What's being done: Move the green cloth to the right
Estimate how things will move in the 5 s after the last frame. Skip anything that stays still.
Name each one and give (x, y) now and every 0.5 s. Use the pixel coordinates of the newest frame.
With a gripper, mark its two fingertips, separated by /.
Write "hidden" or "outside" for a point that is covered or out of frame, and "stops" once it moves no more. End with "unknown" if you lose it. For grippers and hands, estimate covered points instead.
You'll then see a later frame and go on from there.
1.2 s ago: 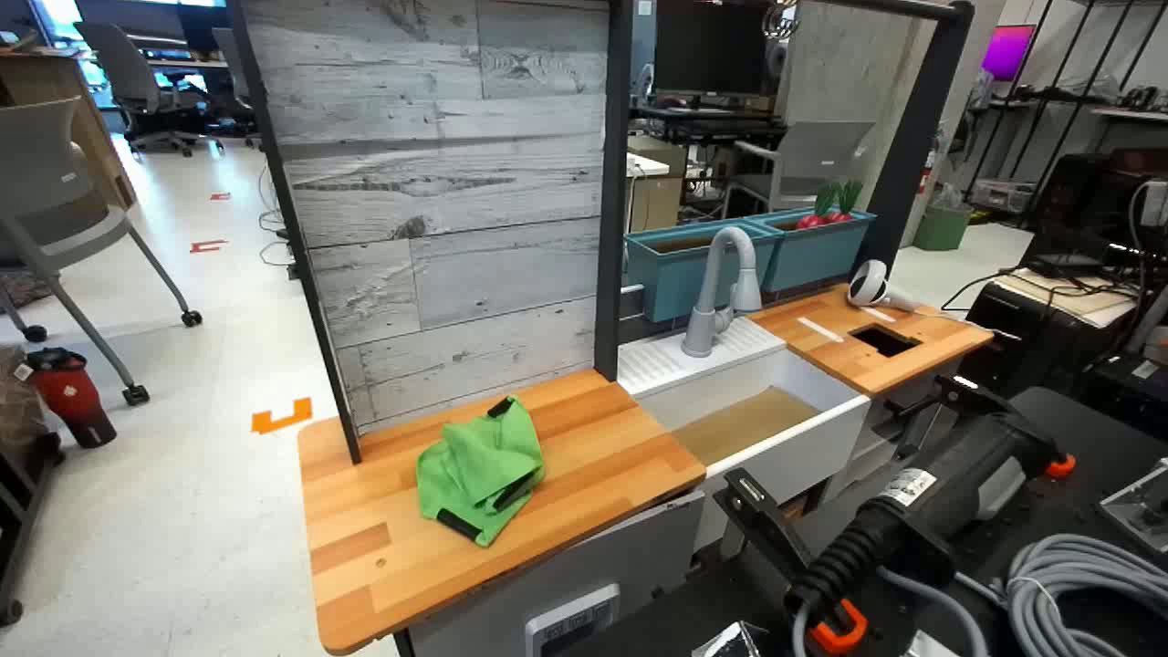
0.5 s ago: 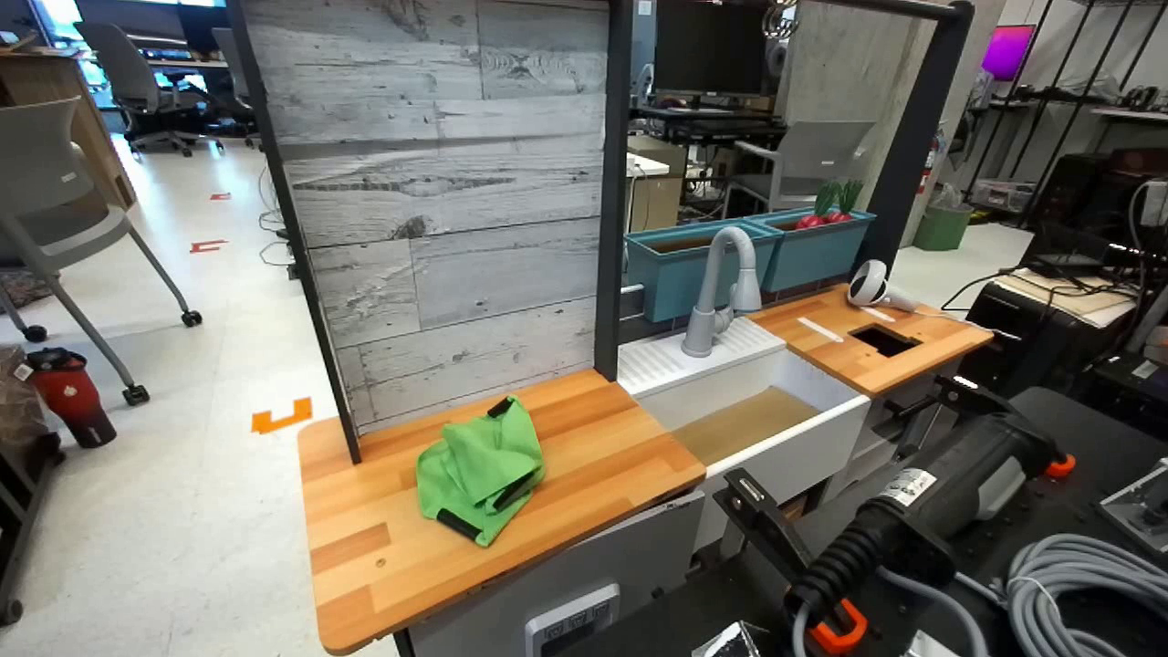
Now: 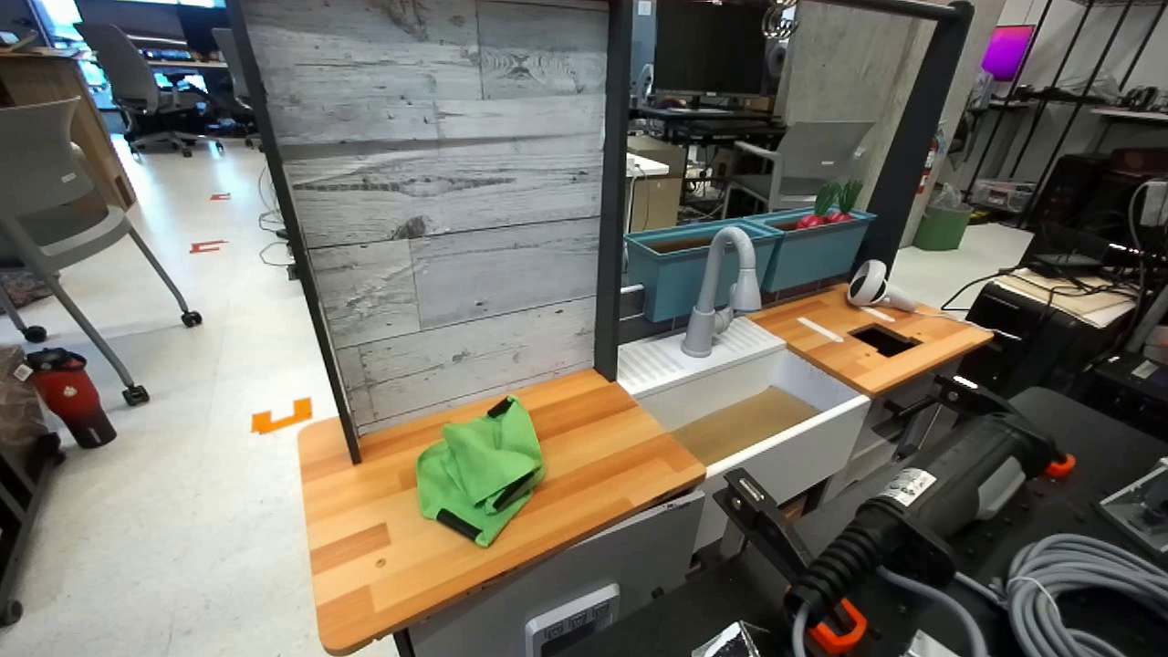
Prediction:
green cloth: (480, 469) (480, 469) (480, 469) (480, 469) (480, 469) (480, 469) (480, 469) (480, 469) (490, 473) (524, 464) (586, 448)
gripper: outside (703, 162)/(570, 155) (582, 311)/(471, 311) (557, 350)/(453, 354) (569, 381)/(474, 388) (549, 440)/(461, 452) (501, 450)/(414, 458) (493, 449)/(412, 456) (514, 453)/(437, 461) (552, 447)/(479, 454) (616, 434)/(549, 437)

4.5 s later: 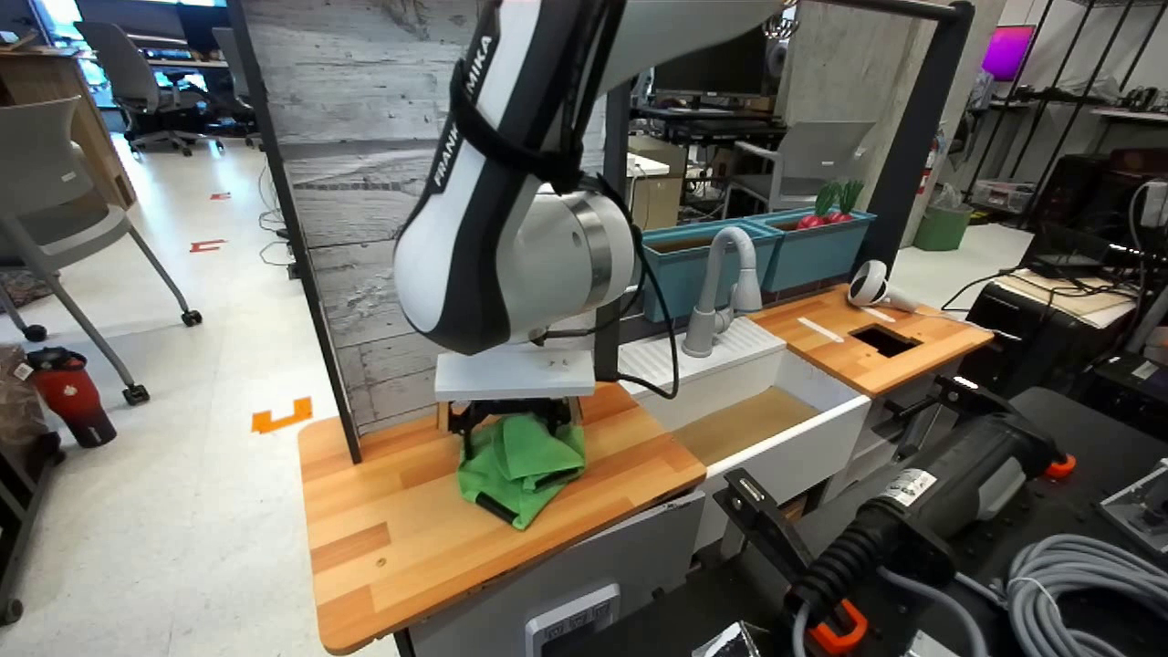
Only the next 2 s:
green cloth: (520, 465) (582, 449) (620, 441) stops
gripper: (548, 448)/(474, 454) (611, 434)/(544, 437) (655, 443)/(590, 445) (648, 431)/(578, 431) (651, 397)/(571, 390)

